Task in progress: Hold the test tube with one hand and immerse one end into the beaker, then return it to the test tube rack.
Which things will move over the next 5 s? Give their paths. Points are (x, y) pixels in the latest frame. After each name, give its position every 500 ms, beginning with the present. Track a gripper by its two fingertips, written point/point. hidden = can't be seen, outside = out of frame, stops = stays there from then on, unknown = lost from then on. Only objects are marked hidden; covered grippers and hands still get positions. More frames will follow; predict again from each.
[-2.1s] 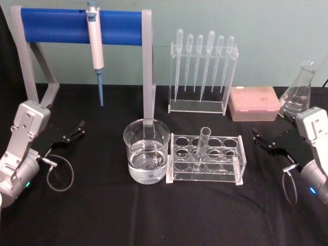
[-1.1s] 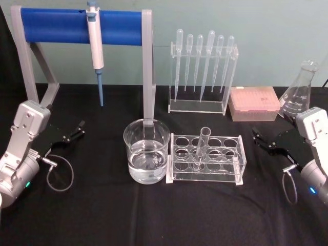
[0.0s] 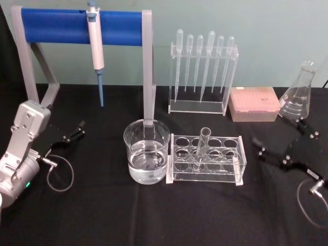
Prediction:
glass test tube: (202, 150) (202, 150) (202, 150) (202, 150) (202, 150) (202, 150) (203, 146) (204, 142) (209, 124) (213, 106) (216, 95)
robot's right gripper: (255, 144)/(282, 120) (226, 169)/(247, 138) (202, 163)/(221, 132) (191, 159)/(208, 129) (188, 159)/(206, 129) (191, 153)/(203, 133) (196, 147)/(200, 139) (199, 138)/(203, 131) (203, 113)/(207, 106) (210, 93)/(215, 86) (211, 89)/(216, 81)

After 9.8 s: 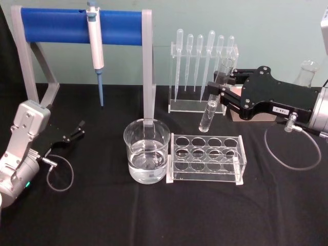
glass test tube: (216, 95) (216, 95) (216, 95) (216, 95) (214, 93) (198, 94) (173, 97) (155, 111) (152, 127) (152, 135) (153, 137)
robot's right gripper: (211, 89)/(216, 81) (211, 89)/(216, 81) (211, 89)/(216, 81) (211, 89)/(216, 81) (211, 89)/(216, 81) (192, 76)/(197, 68) (162, 86)/(166, 78) (149, 105)/(153, 98) (145, 125)/(149, 118) (147, 129)/(151, 122) (148, 134)/(152, 127)

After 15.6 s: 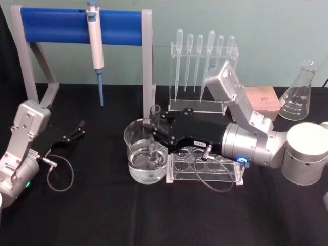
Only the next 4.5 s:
glass test tube: (154, 133) (155, 108) (178, 98) (205, 111) (211, 120) (211, 124) (209, 129) (207, 136) (206, 142) (205, 143)
robot's right gripper: (148, 129)/(152, 122) (148, 103)/(152, 95) (172, 88)/(177, 80) (204, 106)/(209, 99) (207, 113)/(212, 107) (207, 117)/(212, 111) (205, 123)/(210, 117) (203, 131)/(207, 124) (202, 136)/(206, 130) (200, 137)/(205, 132)

